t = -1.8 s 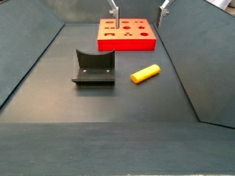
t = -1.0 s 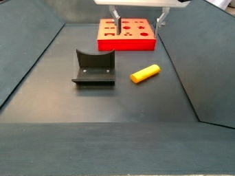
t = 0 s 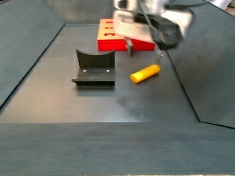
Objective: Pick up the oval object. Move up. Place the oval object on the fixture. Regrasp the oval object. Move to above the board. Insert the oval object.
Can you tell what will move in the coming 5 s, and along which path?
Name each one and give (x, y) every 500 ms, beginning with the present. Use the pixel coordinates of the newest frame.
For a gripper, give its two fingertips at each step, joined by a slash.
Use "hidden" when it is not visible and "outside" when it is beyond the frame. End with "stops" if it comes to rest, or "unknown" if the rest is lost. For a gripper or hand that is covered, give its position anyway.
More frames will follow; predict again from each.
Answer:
yellow oval peg: (145, 74) (145, 74) (146, 74) (146, 74) (145, 74) (144, 74) (142, 73) (144, 64) (147, 51) (150, 34) (150, 21)
gripper: (133, 57)/(156, 64) (135, 62)/(157, 70) (136, 66)/(156, 76) (139, 67)/(159, 77) (146, 70)/(156, 74) (145, 69)/(154, 73) (143, 69)/(153, 73) (146, 59)/(156, 64) (147, 48)/(158, 52) (150, 31)/(162, 35) (152, 17)/(165, 20)

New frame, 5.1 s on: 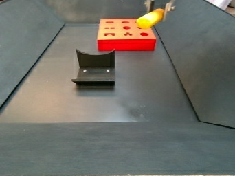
yellow oval peg: (151, 19) (141, 21) (127, 22) (113, 22) (104, 22) (96, 23) (95, 28) (96, 47) (95, 62) stops
gripper: (149, 18)/(163, 21) (135, 19)/(149, 21) (121, 20)/(136, 22) (109, 19)/(123, 21) (97, 17)/(112, 19) (88, 16)/(102, 17) (87, 16)/(101, 16) (89, 37)/(102, 37) (89, 56)/(100, 55) (84, 56)/(105, 56) (78, 43)/(106, 42)

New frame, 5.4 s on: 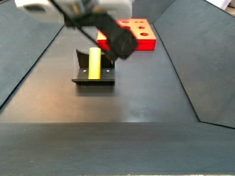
gripper: (75, 27)/(105, 26) (76, 5)/(107, 3) (77, 6)/(107, 3) (77, 8)/(107, 4) (76, 8)/(108, 5) (76, 6)/(109, 4) (76, 4)/(109, 3) (79, 20)/(111, 17) (83, 42)/(111, 39) (84, 58)/(111, 56) (83, 60)/(110, 58)

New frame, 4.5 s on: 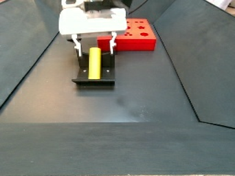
yellow oval peg: (95, 64) (95, 64) (93, 56) (90, 42) (83, 18) (87, 1) hidden hidden hidden hidden (119, 0)
gripper: (84, 58)/(111, 56) (83, 60)/(110, 58) (88, 55)/(101, 54) (82, 36)/(97, 34) (75, 13)/(92, 11) outside outside outside outside outside outside

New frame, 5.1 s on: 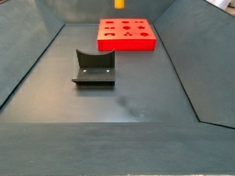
yellow oval peg: (119, 0) (124, 0) (126, 0) (126, 1) (123, 2) (123, 5) (123, 7) (124, 9) stops
gripper: outside outside outside outside outside (118, 2)/(126, 1) (118, 6)/(126, 5) (119, 7)/(127, 6) stops

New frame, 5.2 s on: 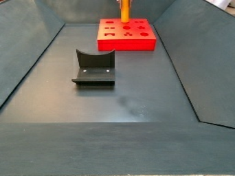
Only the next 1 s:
yellow oval peg: (125, 10) (126, 14) (126, 18)
gripper: (121, 7)/(129, 6) (121, 11)/(129, 10) (122, 16)/(129, 16)

